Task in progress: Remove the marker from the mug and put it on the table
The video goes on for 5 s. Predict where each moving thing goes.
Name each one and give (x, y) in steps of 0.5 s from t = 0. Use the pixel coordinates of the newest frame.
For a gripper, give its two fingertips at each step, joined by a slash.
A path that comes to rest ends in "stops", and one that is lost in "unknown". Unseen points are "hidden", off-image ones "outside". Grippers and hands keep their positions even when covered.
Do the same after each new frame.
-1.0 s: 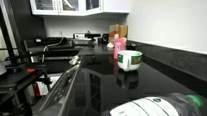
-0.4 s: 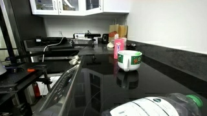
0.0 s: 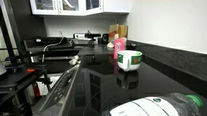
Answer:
green and white marker: (130, 60) (130, 60) (130, 60) (130, 60) (130, 60) (130, 60) (130, 60) (130, 60) (130, 57) (128, 46) (120, 40)
gripper: outside (81, 6)/(81, 13) (101, 24)/(98, 27) (117, 39)/(112, 38) (120, 40)/(114, 39) (124, 47)/(119, 45) (129, 50)/(125, 49) (134, 58)/(131, 56) (136, 60)/(134, 59) (136, 46)/(134, 46) (122, 41)/(122, 41)

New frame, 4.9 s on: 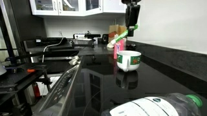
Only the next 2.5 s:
green and white marker: (125, 34) (107, 54) (96, 68) (98, 74) (98, 75) (98, 76)
gripper: (131, 37)/(130, 37) (103, 61)/(104, 60) (100, 74)/(100, 72) (102, 77)/(103, 74) (110, 72)/(109, 65) (121, 49)/(114, 48)

